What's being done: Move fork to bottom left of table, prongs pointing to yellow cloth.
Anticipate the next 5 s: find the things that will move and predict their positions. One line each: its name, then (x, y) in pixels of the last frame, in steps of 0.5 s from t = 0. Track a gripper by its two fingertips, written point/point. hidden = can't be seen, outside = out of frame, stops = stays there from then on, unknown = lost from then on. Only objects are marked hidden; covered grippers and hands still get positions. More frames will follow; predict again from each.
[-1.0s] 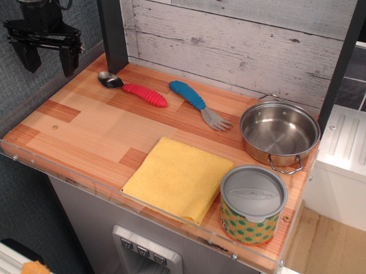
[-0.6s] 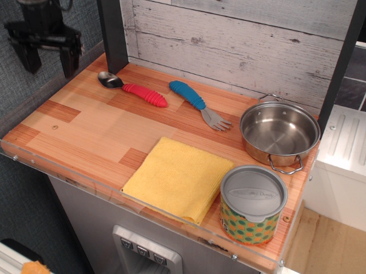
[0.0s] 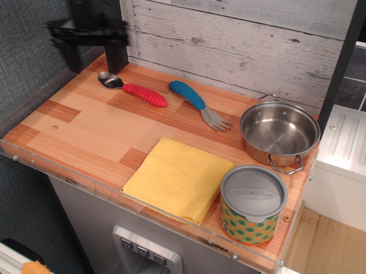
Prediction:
blue-handled fork: (200, 105) (200, 105) (200, 105) (200, 105) (200, 105) (200, 102) (200, 99) (181, 86) (144, 93) (102, 112) (79, 128)
black robot gripper: (76, 73)/(117, 71) (128, 75)/(169, 69) (163, 87)/(200, 78) (173, 100)/(207, 90) (177, 113)/(207, 102) (183, 109)/(206, 100) (190, 106)/(206, 99) (170, 92)/(187, 85) (133, 101)/(150, 93) (90, 121)/(108, 111) (67, 137)/(85, 127)

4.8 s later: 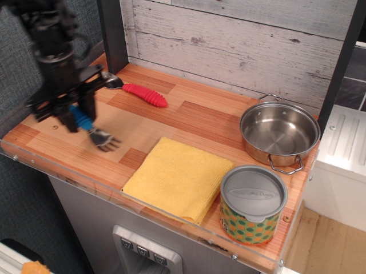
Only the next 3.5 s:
blue-handled fork: (85, 122) (69, 136) (67, 144) (68, 149) stops
black robot gripper: (73, 132)/(91, 122) (57, 146)/(75, 135) (56, 154)/(73, 142) (56, 161)/(79, 144) (53, 145)/(84, 127) (60, 122)/(97, 107) (70, 101)/(110, 97) (102, 94)/(141, 99)

